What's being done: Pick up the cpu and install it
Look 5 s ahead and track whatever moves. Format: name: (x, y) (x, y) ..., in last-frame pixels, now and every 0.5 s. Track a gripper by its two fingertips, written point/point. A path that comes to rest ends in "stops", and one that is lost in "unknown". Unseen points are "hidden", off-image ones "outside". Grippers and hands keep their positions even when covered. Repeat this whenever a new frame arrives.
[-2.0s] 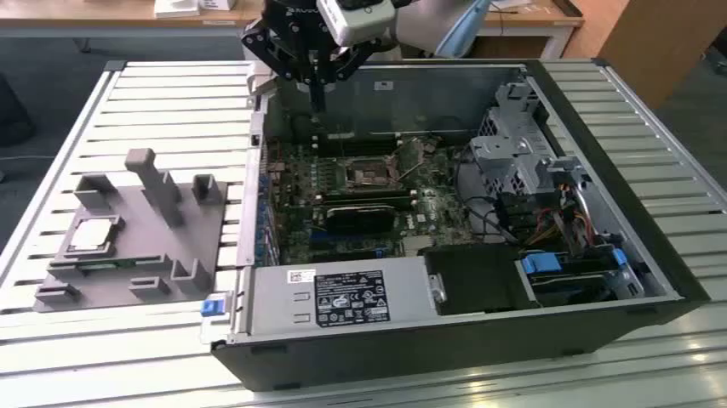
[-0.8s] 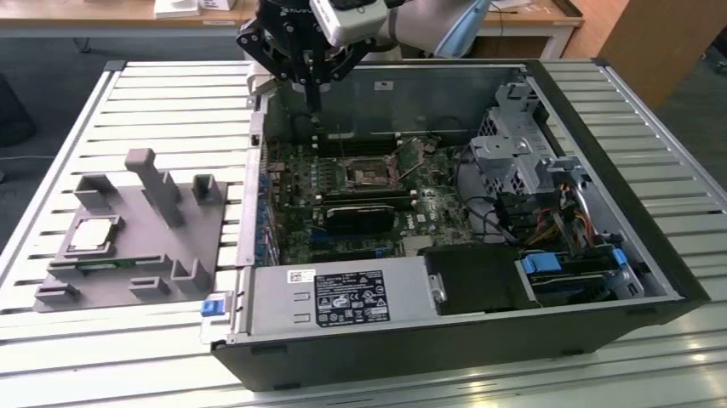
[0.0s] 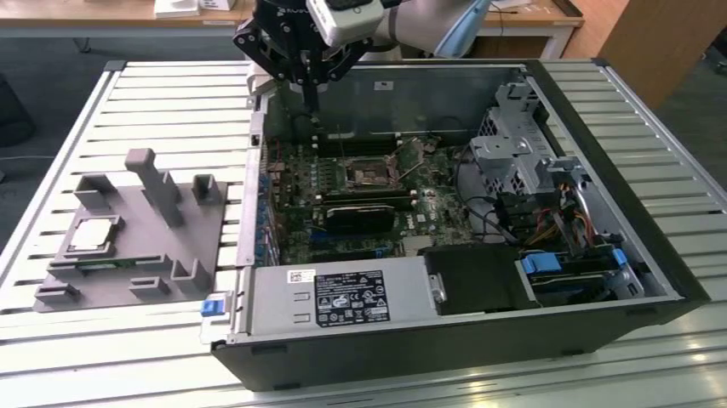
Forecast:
gripper: (314, 124)/(313, 124) (312, 124)/(312, 124) (311, 124)/(310, 124) (309, 124)/(309, 124) (308, 124)/(307, 124) (306, 124)/(306, 124) (305, 124)/(305, 124) (304, 124)/(304, 124) (303, 124)/(303, 124) (302, 124)/(302, 124) (289, 125)/(288, 125)

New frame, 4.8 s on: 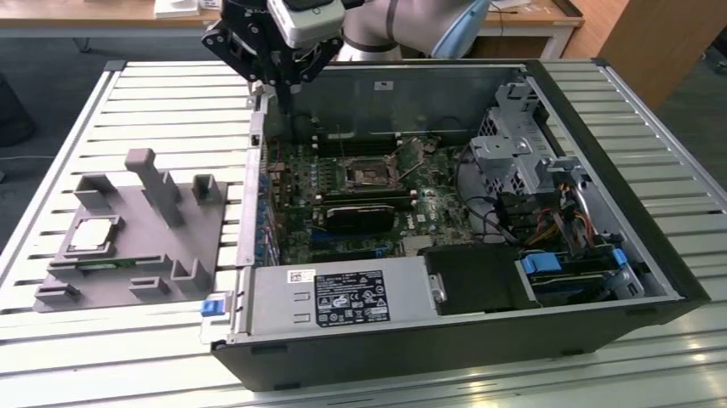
gripper: (295, 125)/(295, 125) (288, 125)/(287, 125) (286, 125)/(286, 125) (285, 126)/(284, 126) (283, 126)/(282, 126) (281, 126)/(280, 126) (279, 126)/(278, 126) (274, 126)/(274, 126) (270, 126)/(270, 126) stops

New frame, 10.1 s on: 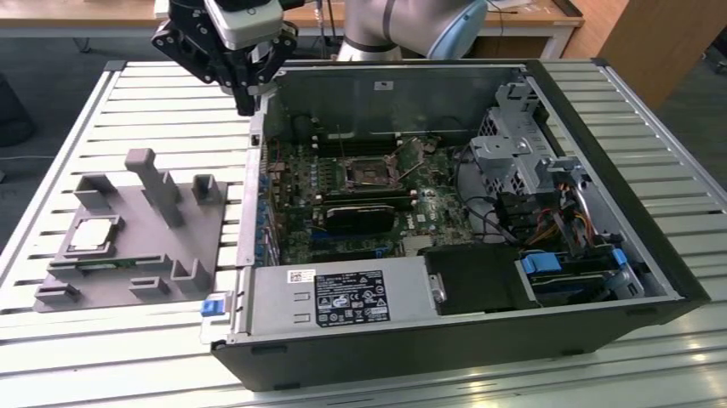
gripper: (251, 128)/(250, 128) (249, 128)/(249, 128) (248, 128)/(247, 128) (246, 128)/(245, 128) (244, 128)/(243, 128) (242, 128)/(241, 128) (240, 128)/(239, 128) (238, 128)/(237, 128) (236, 128)/(235, 128) stops

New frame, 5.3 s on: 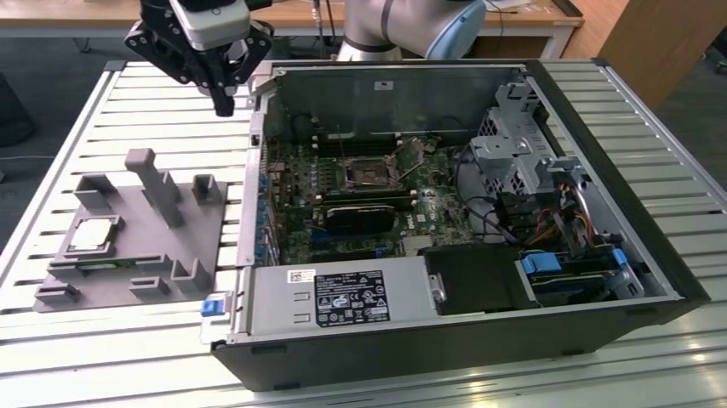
gripper: (230, 129)/(229, 129) (227, 129)/(227, 129) (225, 129)/(224, 129) (222, 129)/(222, 129) (216, 129)/(215, 130) (205, 130)/(205, 130) (195, 131)/(194, 131) (186, 131)/(185, 131) (176, 132)/(175, 132) (168, 133)/(167, 133) (161, 133)/(160, 133)

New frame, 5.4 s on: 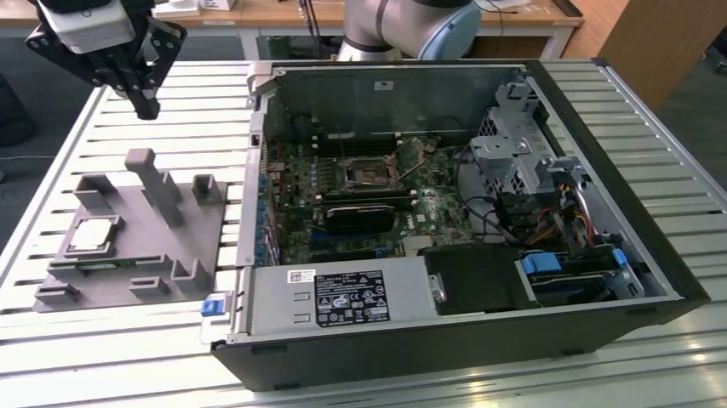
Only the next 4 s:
gripper: (156, 133)/(155, 133) (150, 134)/(149, 134) (143, 134)/(143, 134) (138, 135)/(137, 135) (132, 135)/(132, 135) (126, 135)/(126, 135) (121, 136)/(121, 136) (116, 136)/(115, 136) (111, 137)/(110, 137)

